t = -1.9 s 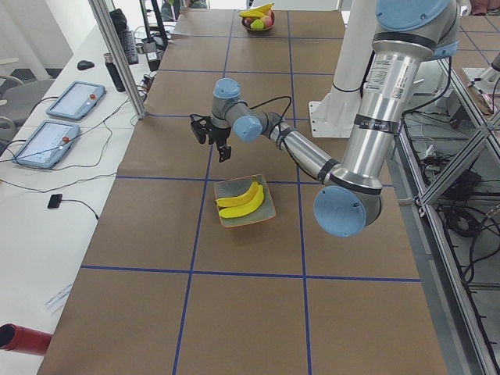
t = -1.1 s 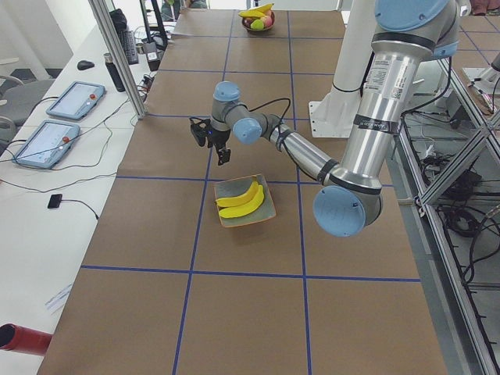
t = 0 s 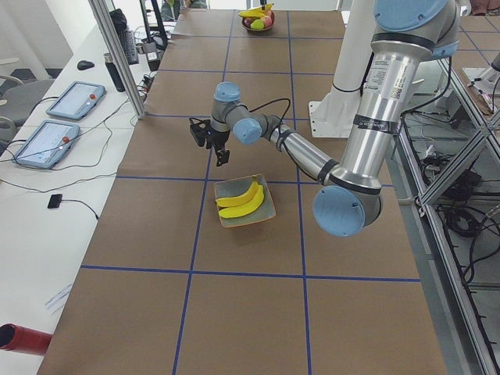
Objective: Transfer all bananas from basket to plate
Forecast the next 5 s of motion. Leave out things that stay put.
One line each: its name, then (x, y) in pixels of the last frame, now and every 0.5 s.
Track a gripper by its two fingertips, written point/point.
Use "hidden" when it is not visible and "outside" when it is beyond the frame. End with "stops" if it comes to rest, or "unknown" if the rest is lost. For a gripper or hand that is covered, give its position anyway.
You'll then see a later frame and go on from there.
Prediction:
long yellow banana: (261, 9) (261, 8) (260, 7) (253, 6) (238, 5) (224, 3) (217, 31) (220, 48) (228, 63) (237, 77) (240, 80)
robot's left gripper: (218, 165)/(209, 149) (218, 165)/(209, 149) (218, 166)/(209, 150) (218, 166)/(209, 150) (214, 157)/(206, 139) (204, 146)/(197, 127) (198, 132)/(192, 113) (201, 123)/(196, 104) (210, 116)/(206, 96) (219, 104)/(218, 84) (228, 96)/(227, 76)
robot's right gripper: (265, 10)/(267, 4) (266, 10)/(268, 6) (266, 10)/(267, 8) (262, 3)/(262, 1) outside (229, 7)/(230, 5) (223, 32)/(223, 30) (233, 56)/(231, 54) (241, 73)/(238, 70) (249, 82)/(246, 80) (252, 83)/(249, 81)

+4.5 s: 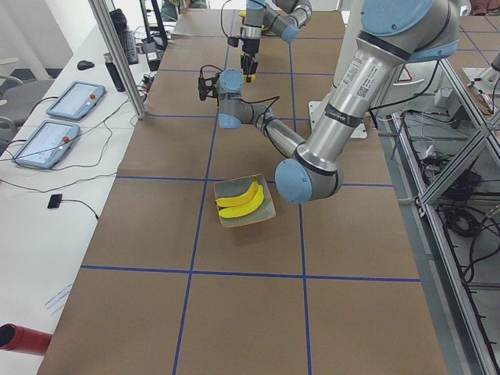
long yellow banana: (237, 77) (240, 79) (241, 81) (242, 81) (242, 81) (243, 80) (240, 104) (238, 128) (234, 150) (230, 170) (231, 183)
robot's left gripper: (219, 105)/(217, 85) (227, 96)/(226, 76) (235, 94)/(234, 74) (237, 93)/(236, 74) (239, 91)/(237, 74) (239, 84)/(238, 75) (238, 89)/(237, 80) (232, 125)/(231, 116) (230, 155)/(227, 145) (226, 177)/(221, 168) (229, 194)/(223, 185)
robot's right gripper: (248, 82)/(245, 79) (252, 83)/(248, 81) (255, 84)/(251, 82) (256, 84)/(252, 83) (256, 84)/(252, 83) (258, 84)/(252, 83) (257, 73)/(248, 71) (248, 66)/(244, 63) (246, 65)/(243, 62) stops

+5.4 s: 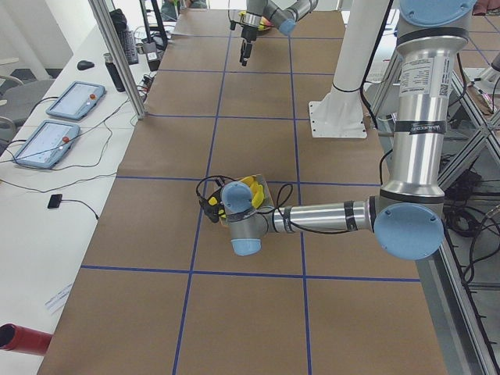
long yellow banana: (233, 192) (235, 196) (237, 199) stops
robot's left gripper: (231, 198)/(224, 189) (233, 204)/(223, 190) (234, 206)/(221, 187) (223, 190)/(212, 169) (210, 193)/(204, 169) (195, 208)/(195, 183) (180, 220)/(185, 196) (177, 214)/(183, 191) (177, 209)/(183, 186) (178, 206)/(184, 183) (180, 203)/(185, 180)
robot's right gripper: (244, 66)/(242, 62) (244, 66)/(242, 62) (244, 65)/(242, 62) (237, 58)/(236, 55) (224, 41)/(226, 36) (225, 21)/(226, 15) (235, 12)/(236, 5) (244, 12)/(246, 5) (252, 15)/(253, 7) (255, 16)/(256, 9) (255, 17)/(256, 10)

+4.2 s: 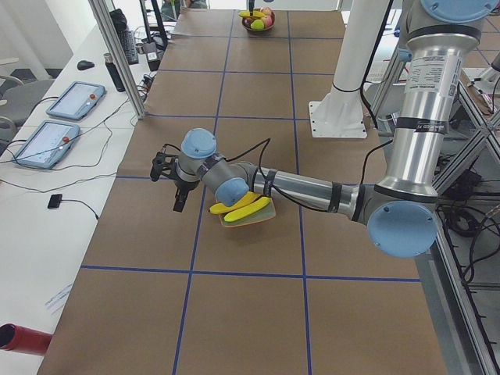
curved yellow banana: (252, 14) (252, 14) (252, 14) (249, 12) (245, 7) (240, 3) (230, 4) (222, 16) (218, 33) (223, 48) (228, 61)
robot's left gripper: (177, 207)/(184, 184) (179, 205)/(185, 182) (180, 202)/(185, 179) (181, 200)/(186, 176) (182, 200)/(187, 176) (183, 199)/(187, 175) (185, 188)/(189, 164) (183, 169)/(187, 146) (192, 148)/(198, 127) (209, 127)/(214, 107) (225, 111)/(232, 91)
robot's right gripper: (253, 15)/(254, 8) (255, 17)/(256, 10) (256, 17)/(257, 11) (256, 17)/(257, 13) (252, 13)/(253, 9) (247, 6)/(247, 3) (234, 4)/(234, 2) (222, 16)/(224, 15) (220, 35)/(222, 34) (224, 50)/(226, 49) (232, 62)/(234, 62)

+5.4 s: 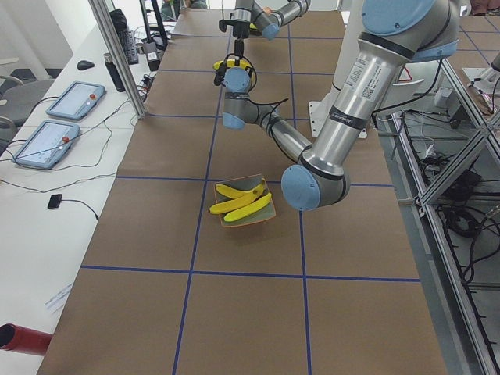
curved yellow banana: (234, 66) (237, 68) (241, 70) (245, 72) (246, 72) (246, 72) (247, 74) (248, 75) (240, 103) (229, 131) (227, 149)
robot's left gripper: (242, 95)/(250, 76) (252, 85)/(260, 66) (253, 81)/(261, 62) (253, 80)/(261, 61) (254, 80)/(262, 61) (256, 79)/(263, 62) (258, 73)/(262, 65) (257, 73)/(260, 64) (252, 102)/(254, 93) (234, 134)/(235, 124) (230, 152)/(231, 142)
robot's right gripper: (238, 66)/(239, 67) (243, 67)/(244, 69) (246, 67)/(248, 70) (248, 68)/(250, 70) (249, 68)/(251, 71) (250, 67)/(251, 70) (252, 68)/(253, 72) (250, 59)/(252, 67) (240, 51)/(243, 58) (233, 50)/(237, 56) (229, 52)/(234, 58)

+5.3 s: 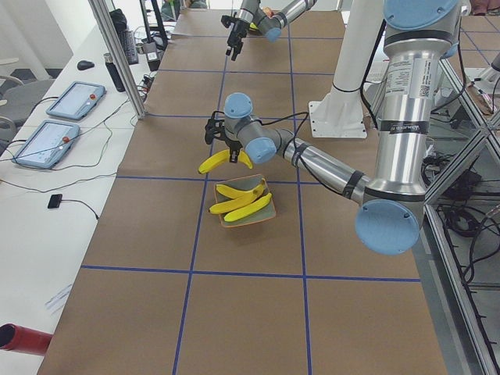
curved yellow banana: (225, 159) (233, 173) (236, 181) (238, 187) (240, 191) stops
robot's left gripper: (233, 160)/(235, 151) (242, 177)/(244, 169) (246, 185)/(248, 178) (248, 188)/(249, 181) (245, 194)/(248, 180) (237, 186)/(242, 170) (218, 188)/(226, 170) (206, 208)/(215, 188) (197, 222)/(206, 201) (193, 231)/(200, 207) (193, 230)/(200, 206)
robot's right gripper: (228, 55)/(233, 60) (228, 58)/(233, 62) (228, 59)/(233, 63) (227, 59)/(233, 63) (228, 59)/(233, 63) (227, 57)/(232, 61) (226, 43)/(230, 44) (232, 24)/(233, 22) (234, 11)/(234, 6) stops

